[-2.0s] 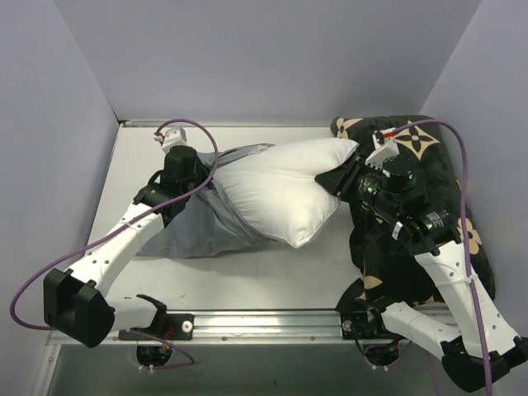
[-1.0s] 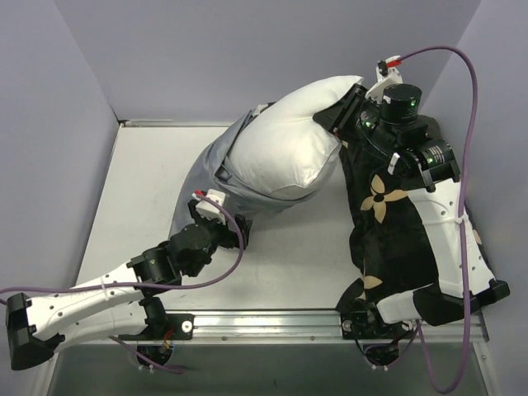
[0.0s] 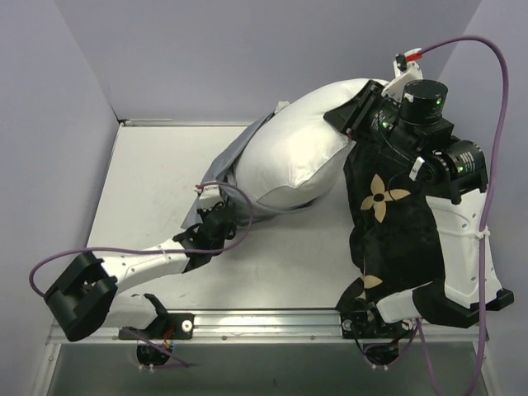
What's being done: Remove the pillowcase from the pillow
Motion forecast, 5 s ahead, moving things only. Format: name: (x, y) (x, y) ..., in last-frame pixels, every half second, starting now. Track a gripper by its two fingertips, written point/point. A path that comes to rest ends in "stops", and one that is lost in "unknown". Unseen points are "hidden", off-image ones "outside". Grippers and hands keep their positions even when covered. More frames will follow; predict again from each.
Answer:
white pillow: (299, 153) (315, 149) (305, 150) (282, 139) (276, 138) (280, 133) (247, 112) (229, 107) (219, 103) stops
grey pillowcase: (249, 179) (277, 181) (270, 188) (246, 171) (241, 170) (246, 163) (236, 171) (224, 173) (220, 173) (219, 179) (236, 175)
robot's left gripper: (224, 213)/(224, 213) (234, 208)/(246, 208) (214, 171)/(242, 181) (271, 168)/(298, 201) (289, 140)/(321, 168) (294, 114)/(294, 115) (217, 78)/(219, 78) (187, 89)/(188, 88) (172, 88)/(174, 88) (171, 89)/(172, 88) (147, 70)/(149, 70)
robot's right gripper: (328, 115)/(334, 118) (341, 110)/(348, 113) (324, 105)/(331, 106) (309, 102)/(316, 104) (304, 102)/(312, 104) (301, 94)/(309, 96) (317, 88)/(349, 97) (272, 109)/(296, 116) (277, 126)/(280, 127) (276, 157)/(278, 158) (300, 102)/(303, 103)

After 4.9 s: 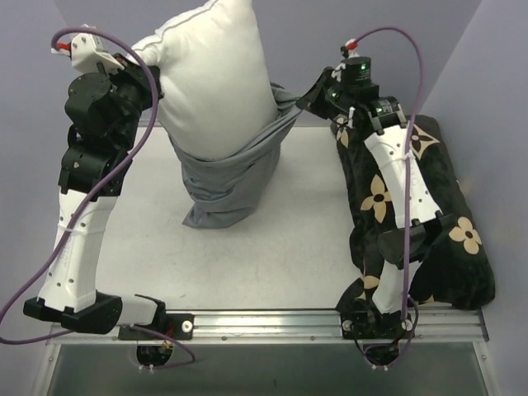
white pillow: (219, 97) (220, 161) (213, 188) (211, 191) (210, 189) (203, 184) (206, 182) (210, 182) (211, 182) (192, 196) (194, 196)
grey pillowcase: (232, 171) (263, 207) (264, 211) (261, 214) (260, 215) (253, 208) (264, 203) (276, 203) (280, 205) (341, 262) (331, 253)
robot's left gripper: (152, 69)/(154, 68) (137, 143)/(138, 142) (116, 167)/(140, 147) (150, 164)/(177, 150) (179, 182)/(194, 175) (180, 169)/(180, 169) (166, 165)/(166, 165) (173, 162)/(173, 162) (173, 155)/(173, 155) (139, 155)/(139, 155) (153, 152)/(153, 152)
robot's right gripper: (298, 105)/(300, 106) (287, 136)/(289, 137) (272, 153)/(295, 156) (270, 221)/(297, 215) (278, 231)/(284, 229) (281, 219)/(284, 219) (311, 218)/(313, 218) (335, 210)/(338, 209) (346, 212)/(348, 212) (400, 222)/(401, 221) (296, 164)/(299, 164)

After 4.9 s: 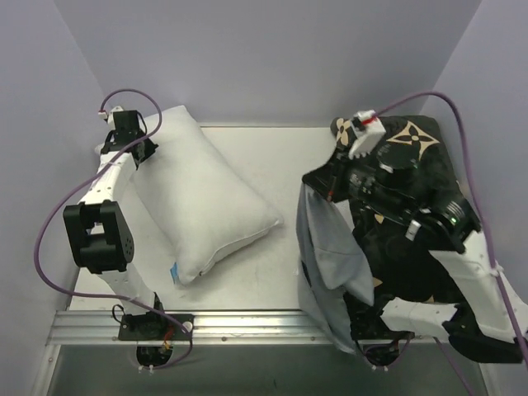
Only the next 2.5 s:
white pillow: (194, 196) (197, 197) (202, 199) (207, 201) stops
grey pillowcase: (332, 260) (324, 210) (317, 194) (312, 209) stops
robot's left gripper: (152, 152)/(152, 152) (154, 157)/(154, 157) (156, 156)/(156, 156) (166, 153)/(181, 146) (193, 174)/(220, 175) (193, 193)/(219, 198)
robot's right gripper: (304, 176)/(307, 175) (335, 101)/(337, 102) (312, 124)/(314, 124) (310, 211)/(320, 213) (309, 189)/(338, 195) (311, 193)/(341, 199)

